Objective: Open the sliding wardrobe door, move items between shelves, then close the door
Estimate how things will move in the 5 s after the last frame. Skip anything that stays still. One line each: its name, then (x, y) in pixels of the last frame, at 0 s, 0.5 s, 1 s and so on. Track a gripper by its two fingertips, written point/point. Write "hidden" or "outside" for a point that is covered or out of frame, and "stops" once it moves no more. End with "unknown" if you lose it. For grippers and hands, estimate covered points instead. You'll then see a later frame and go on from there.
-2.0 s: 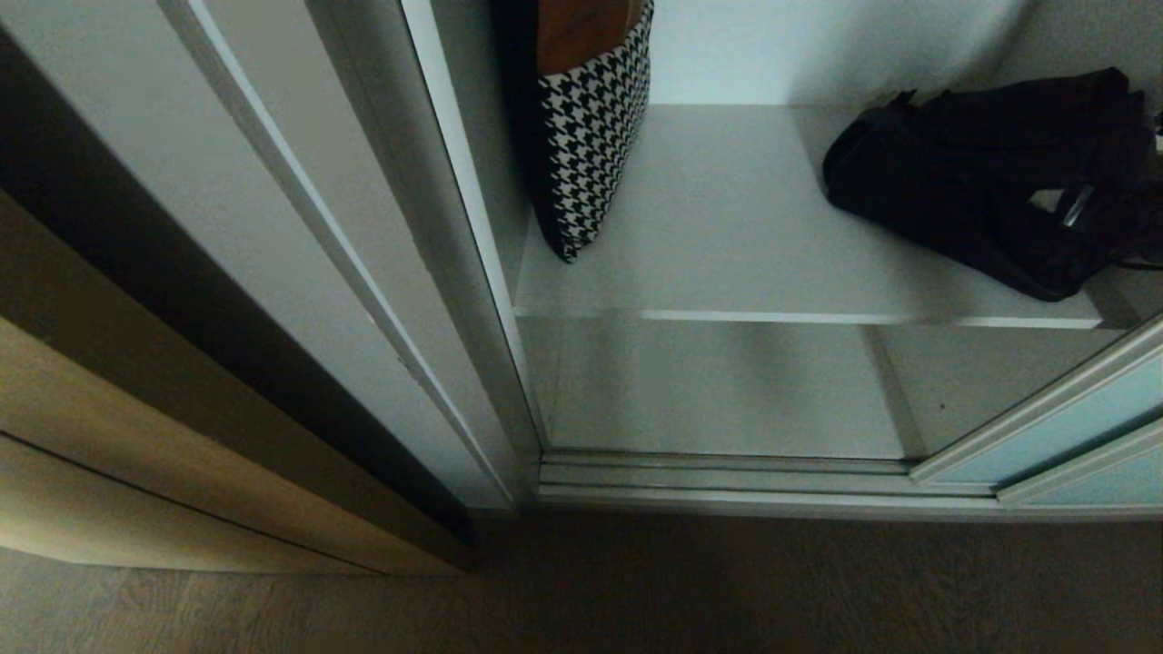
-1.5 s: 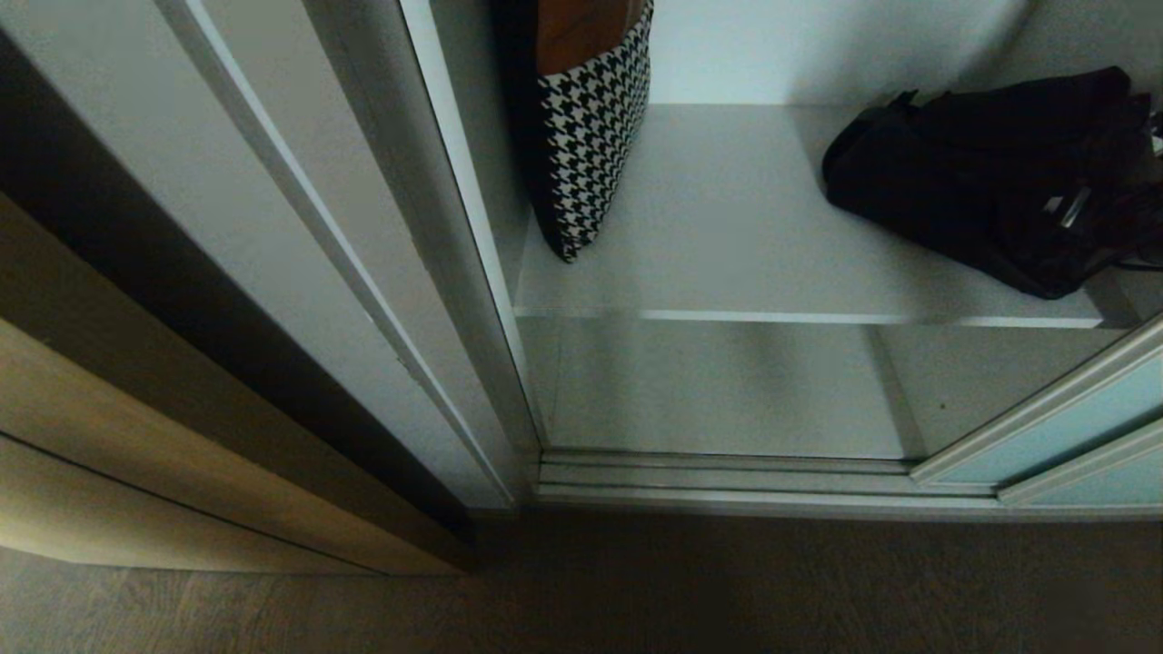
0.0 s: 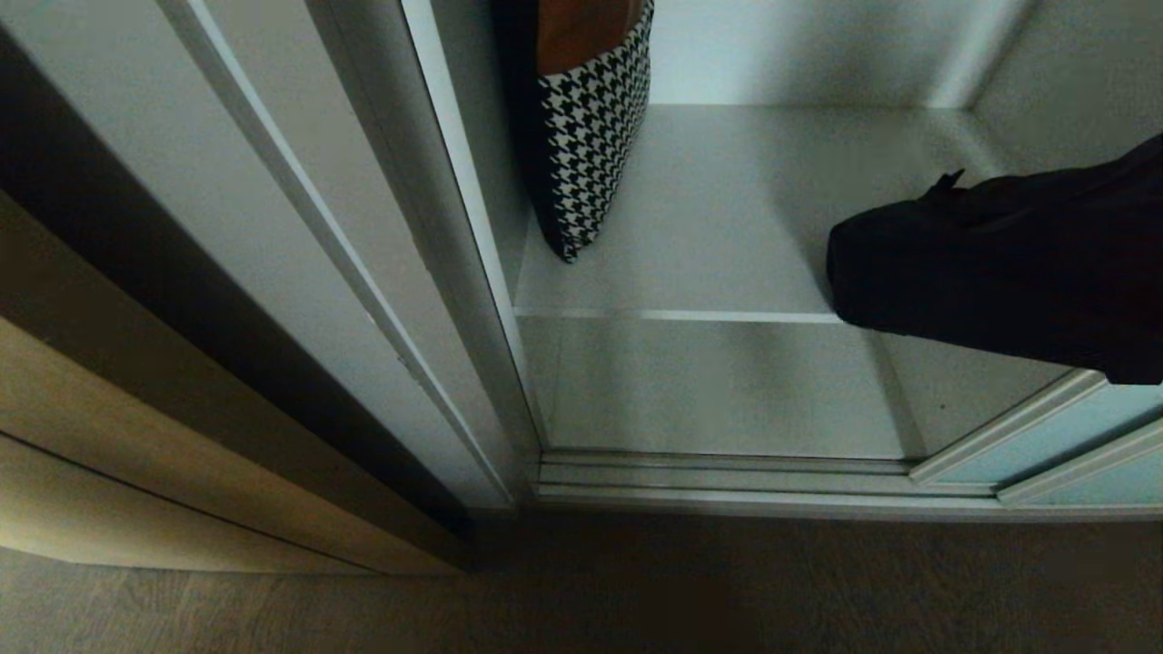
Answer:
black fabric bag: (1032, 265) (1046, 330) (1071, 423) (1099, 525) (1098, 563) (1098, 601) (1092, 615) (1080, 623) stops

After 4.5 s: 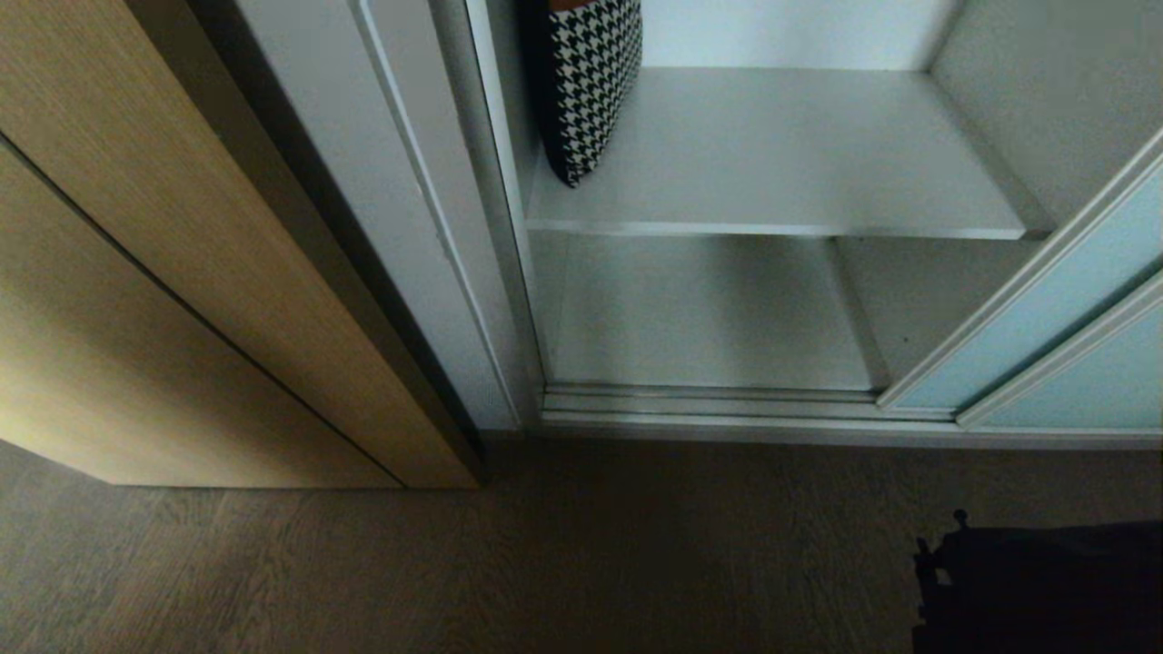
black fabric bag: (1072, 623) (1076, 625) (1073, 623) (1071, 620) (1068, 618) (1062, 608) (1057, 594) (1052, 584) (1047, 576) (1056, 588) (1036, 527)

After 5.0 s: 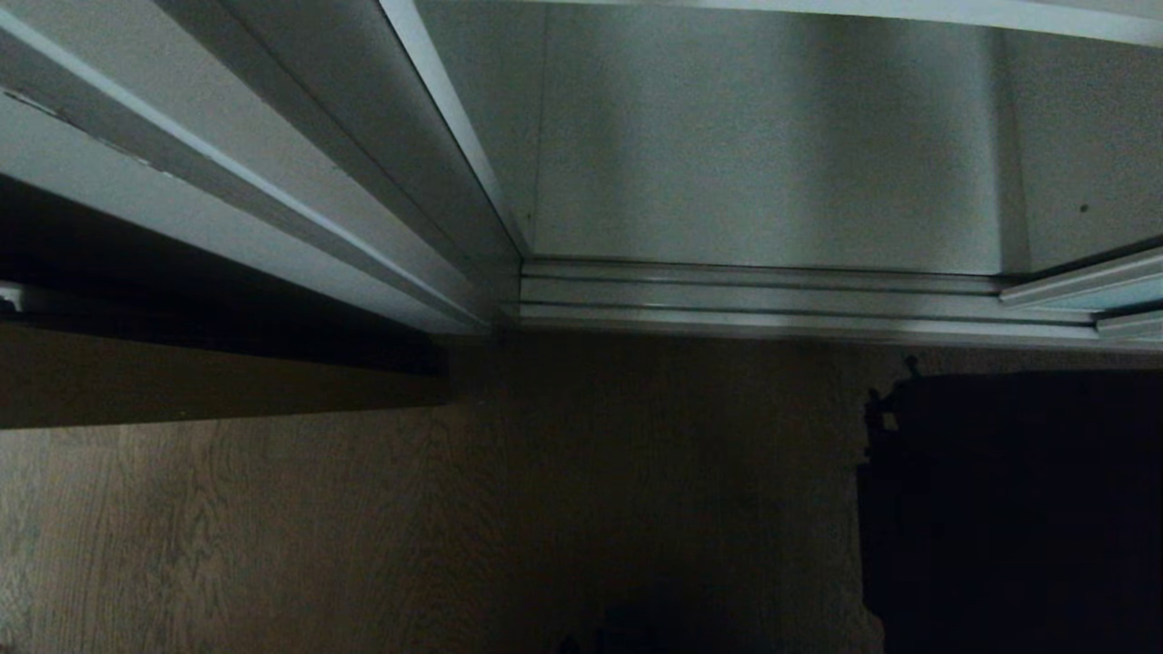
black fabric bag: (1036, 527) (1017, 508) (995, 471) (983, 379) (968, 284) (953, 237) (938, 190) (922, 168) (906, 151) (890, 134) (892, 126)
robot gripper: outside outside (1135, 459)/(1147, 451) (1099, 362)/(1112, 355) (1077, 251)/(1090, 244) (1067, 192)/(1080, 185) (1057, 133)/(1070, 126) (1033, 124)/(1049, 111) (1007, 123)/(1027, 104) (982, 122)/(1007, 97) (962, 134)/(1014, 100)

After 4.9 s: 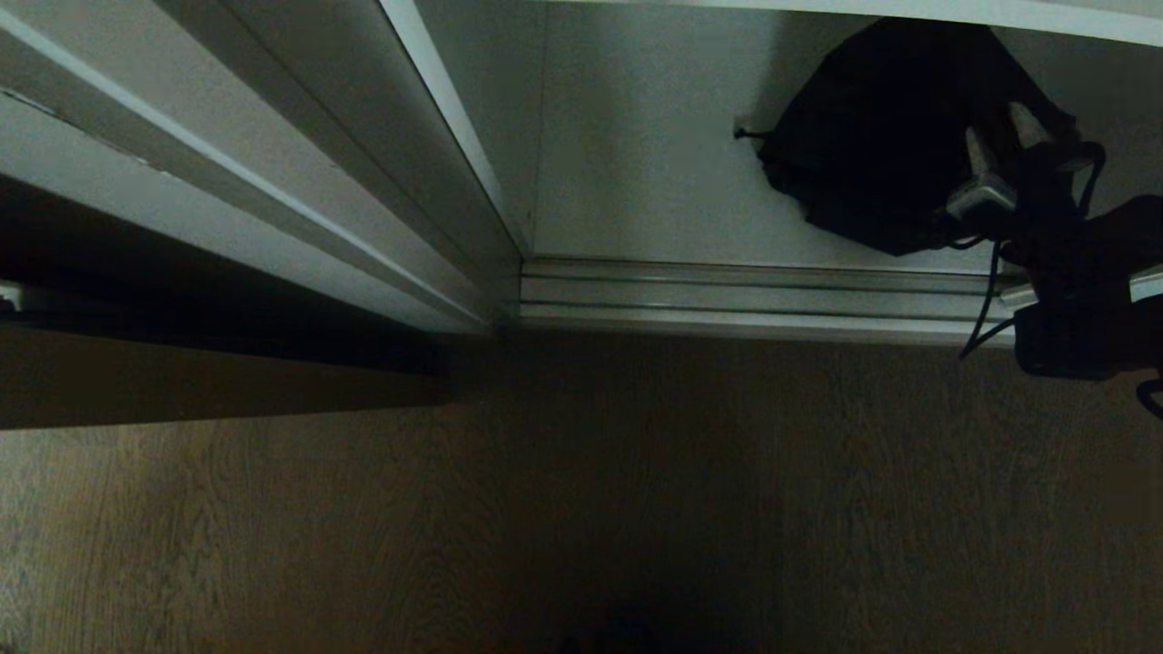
robot gripper: (969, 129)/(1012, 102) (952, 149)/(1021, 99) (1030, 176)/(1064, 147) (1094, 250)/(1105, 239) outside outside outside outside outside outside outside

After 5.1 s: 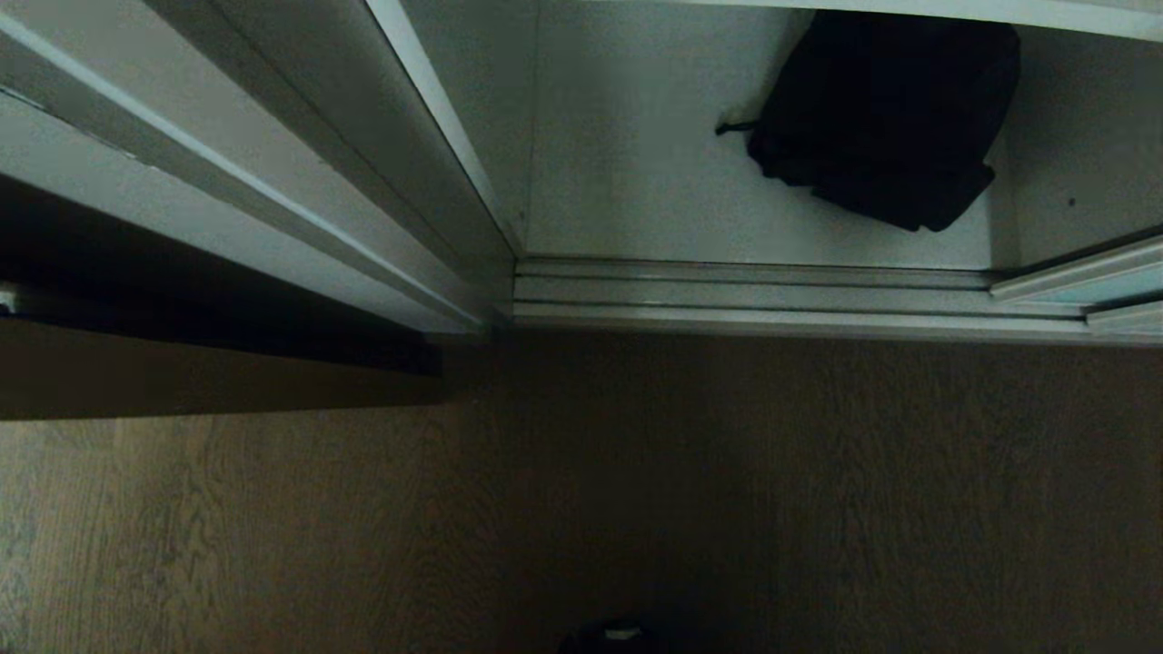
black fabric bag: (885, 109) (825, 112) (766, 114) (735, 117) (709, 120) (703, 81) (702, 56) stops

